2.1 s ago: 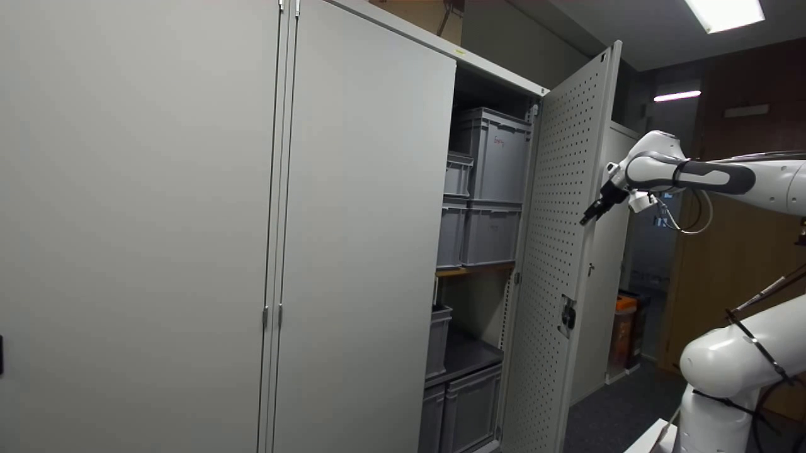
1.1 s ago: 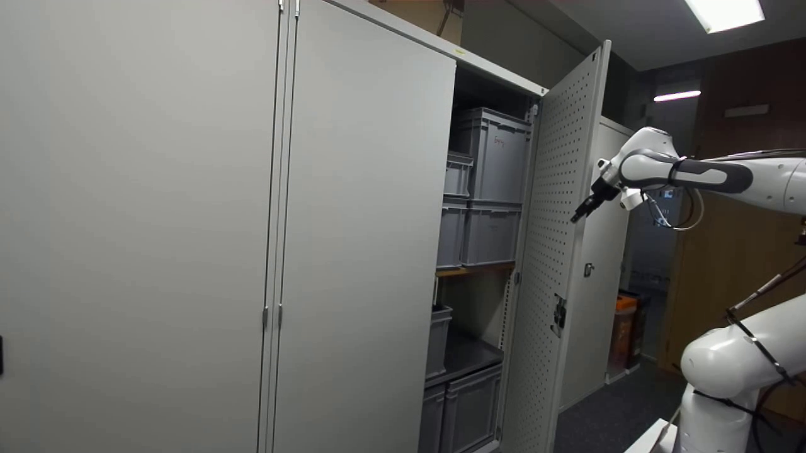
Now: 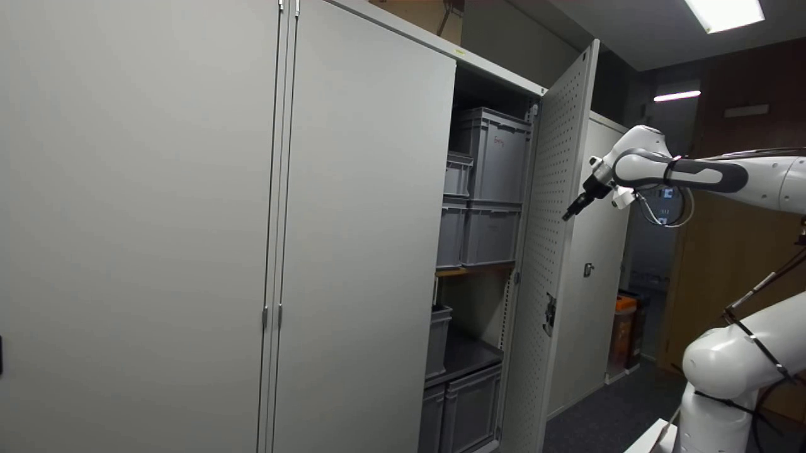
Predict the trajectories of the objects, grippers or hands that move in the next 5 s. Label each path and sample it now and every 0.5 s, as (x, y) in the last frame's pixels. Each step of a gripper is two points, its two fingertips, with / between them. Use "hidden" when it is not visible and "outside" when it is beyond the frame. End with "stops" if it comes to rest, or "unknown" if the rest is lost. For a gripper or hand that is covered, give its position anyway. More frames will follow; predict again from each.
grey metal cabinet door: (545, 276) (542, 277) (538, 277) (535, 277) (532, 277) (529, 277) (527, 277) (524, 277) (522, 277) (518, 277) (514, 277)
gripper: (574, 213)/(564, 219) (565, 212)/(556, 219) (560, 210)/(550, 217) (554, 207)/(545, 214) (548, 205)/(539, 212) (543, 204)/(534, 211) (537, 203)/(528, 210) (533, 201)/(524, 207) (528, 200)/(519, 206) (521, 197)/(512, 203) (514, 197)/(505, 202)

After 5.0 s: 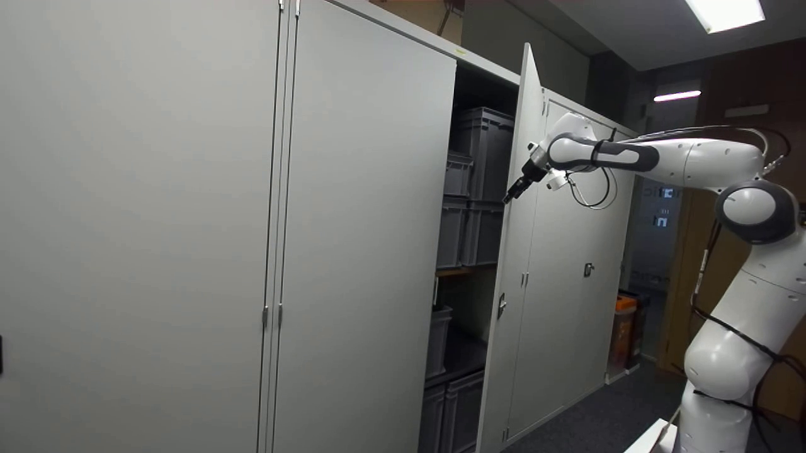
gripper: (514, 197)/(505, 202) (509, 199)/(499, 205) (506, 201)/(496, 207) (506, 203)/(496, 208) (509, 210)/(501, 216) (520, 215)/(513, 222) (539, 217)/(528, 222) (560, 218)/(546, 222) (575, 220)/(561, 224) (564, 214)/(551, 219) (551, 215)/(539, 220)

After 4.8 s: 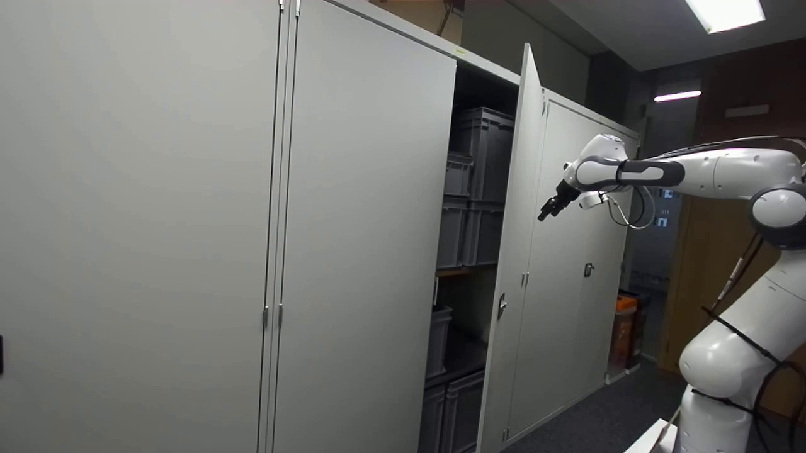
gripper: (553, 215)/(540, 220) (552, 215)/(539, 220) (552, 215)/(539, 220) (548, 213)/(536, 218) (536, 212)/(522, 215) (527, 204)/(515, 206) (524, 199)/(512, 202) (520, 197)/(509, 199) (517, 195)/(506, 197) (511, 195)/(501, 198) (505, 196)/(495, 198)

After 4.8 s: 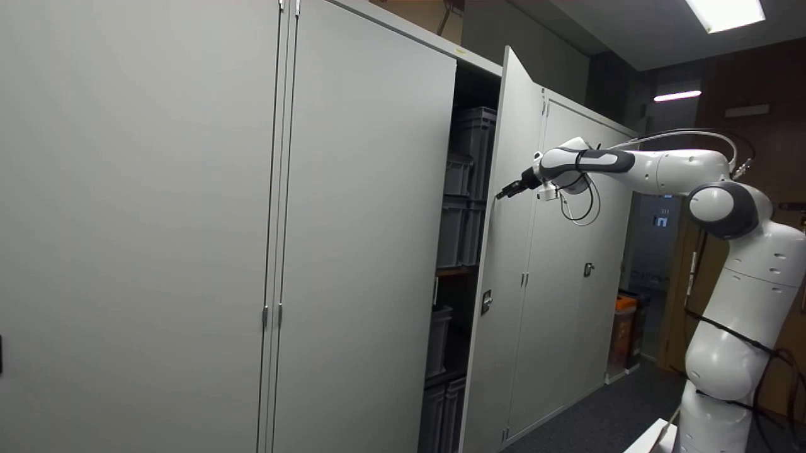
grey metal cabinet door: (505, 276) (502, 276) (499, 275) (496, 274) (494, 274) (492, 273) (490, 273) stops
gripper: (508, 196)/(497, 198) (502, 195)/(491, 198) (499, 195)/(488, 198) (494, 193)/(483, 196) (490, 192)/(479, 195) (487, 192)/(476, 195) (483, 191)/(472, 195) (479, 191)/(468, 195) (476, 192)/(465, 195) stops

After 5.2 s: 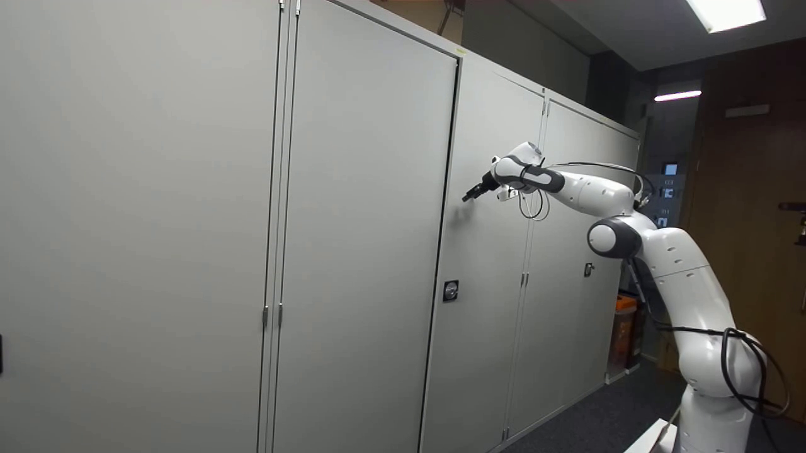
gripper: (474, 197)/(463, 201) (475, 197)/(465, 201) (478, 199)/(467, 203) (477, 196)/(467, 200) (480, 192)/(469, 195) (493, 186)/(482, 189) (508, 190)/(497, 193) (520, 211)/(511, 214) (529, 234)/(520, 238) (535, 256)/(526, 261) (536, 266)/(528, 273)

